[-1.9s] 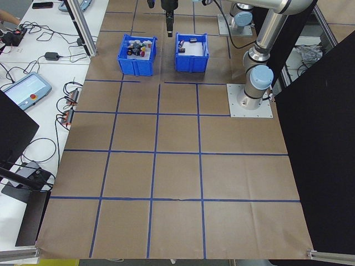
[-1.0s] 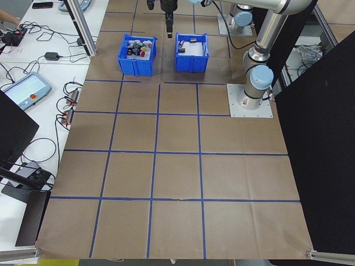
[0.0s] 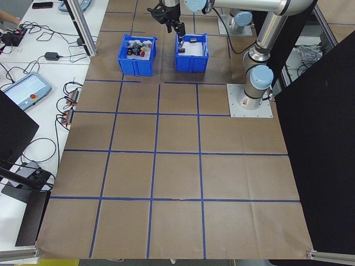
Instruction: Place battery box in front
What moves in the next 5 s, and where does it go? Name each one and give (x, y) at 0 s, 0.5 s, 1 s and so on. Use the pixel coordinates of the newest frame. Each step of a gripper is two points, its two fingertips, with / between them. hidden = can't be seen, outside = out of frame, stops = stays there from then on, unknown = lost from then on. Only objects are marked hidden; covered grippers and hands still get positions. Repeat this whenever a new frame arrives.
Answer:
blue bin with colored buttons: (137, 55) (137, 55) (137, 55) (137, 55) (137, 55) (137, 55) (136, 55) (136, 55) (132, 44) (134, 28) (138, 12)
blue bin with batteries: (191, 53) (191, 53) (191, 53) (191, 53) (191, 53) (191, 53) (191, 53) (191, 53) (189, 53) (176, 53) (160, 55)
left gripper: outside (152, 0)/(156, 3) (144, 12)/(153, 17) (142, 27)/(154, 31) (145, 43)/(160, 45) (147, 49)/(160, 50) (148, 50)/(157, 51) (150, 51)/(154, 51) (147, 40)/(151, 40) outside outside
right gripper: (169, 33)/(181, 40) (177, 31)/(191, 35) (188, 34)/(204, 35) (196, 38)/(212, 38) (201, 43)/(217, 42) (202, 46)/(217, 45) (202, 47)/(214, 47) (201, 49)/(212, 49) (202, 48)/(207, 48) (189, 48)/(193, 48) (173, 49)/(177, 49)

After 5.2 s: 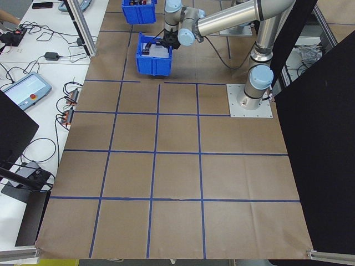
blue bin with colored buttons: (139, 6) (154, 2) (161, 1) (168, 4) (176, 12) (182, 23) (184, 32) (184, 39) (184, 43) stops
blue bin with batteries: (154, 55) (139, 50) (132, 48) stops
left gripper: outside outside outside outside (188, 8)/(191, 8) (194, 18)/(197, 18) (196, 27)/(200, 27) (197, 34)/(201, 34) (196, 37)/(201, 38) (195, 37)/(203, 38) (193, 33)/(204, 34)
right gripper: (168, 49)/(172, 49) (153, 45)/(156, 45) (144, 43)/(150, 43) (141, 38)/(152, 40) (146, 32)/(159, 38) (160, 32)/(167, 41) (171, 39)/(174, 46) (178, 42)/(179, 48) (178, 41)/(178, 47) (176, 41)/(176, 48) (175, 42)/(175, 48)

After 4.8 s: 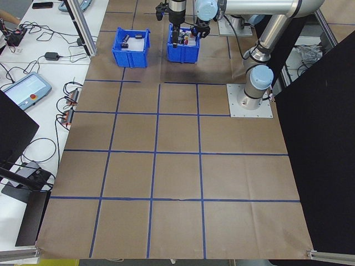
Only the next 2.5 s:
left gripper: (194, 37)/(204, 38) (193, 29)/(204, 30) (191, 21)/(205, 22) outside outside outside

